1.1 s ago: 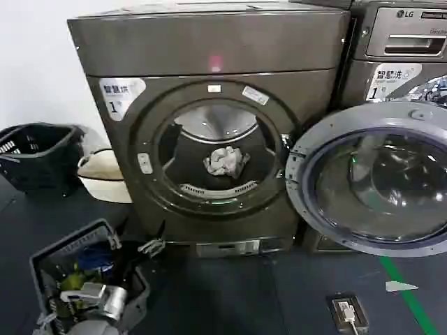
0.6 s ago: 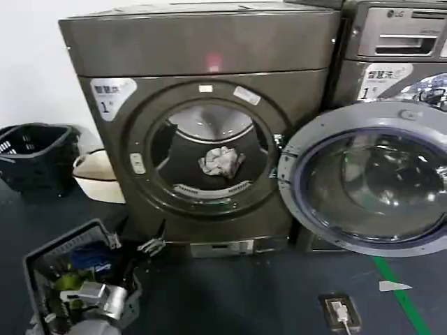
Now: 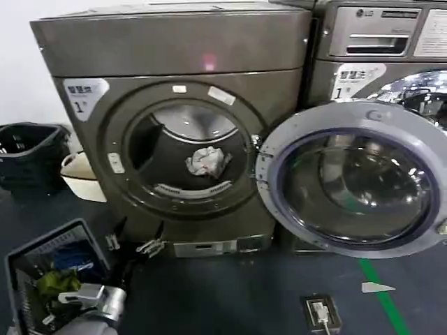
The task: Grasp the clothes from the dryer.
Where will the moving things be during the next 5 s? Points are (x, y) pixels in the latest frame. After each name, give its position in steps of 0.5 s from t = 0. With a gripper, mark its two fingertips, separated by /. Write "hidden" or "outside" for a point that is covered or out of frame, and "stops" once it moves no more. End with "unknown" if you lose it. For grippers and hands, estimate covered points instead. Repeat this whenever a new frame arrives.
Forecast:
crumpled light gray cloth: (208, 162) (198, 162) (194, 165) (191, 168) (190, 176) (190, 185) (187, 195) (185, 204) (182, 214) stops
robot's left gripper: (130, 213)/(159, 215) (129, 213)/(158, 215) (124, 211)/(153, 213) (125, 210)/(154, 212) (126, 209)/(154, 211) (125, 209)/(154, 211) (126, 209)/(154, 211) (127, 209)/(155, 211) (126, 209)/(155, 211) (134, 193)/(160, 194) (147, 162)/(169, 164)

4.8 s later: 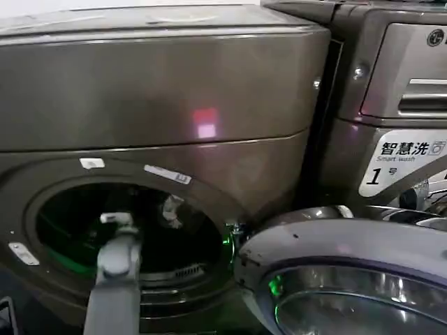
crumpled light gray cloth: (183, 214) (183, 214) (183, 214) (183, 214) (183, 215) (183, 215) (185, 213) (178, 206) (171, 204) (166, 204) (161, 203)
robot's left gripper: (141, 174)/(164, 175) (162, 152)/(181, 158) (188, 166)/(198, 181) (192, 179)/(194, 197) (181, 187)/(180, 205) (180, 204)/(180, 207) (180, 209)/(180, 209) (201, 186)/(201, 186) (189, 157)/(189, 157) (166, 150)/(166, 150) (160, 148)/(160, 148)

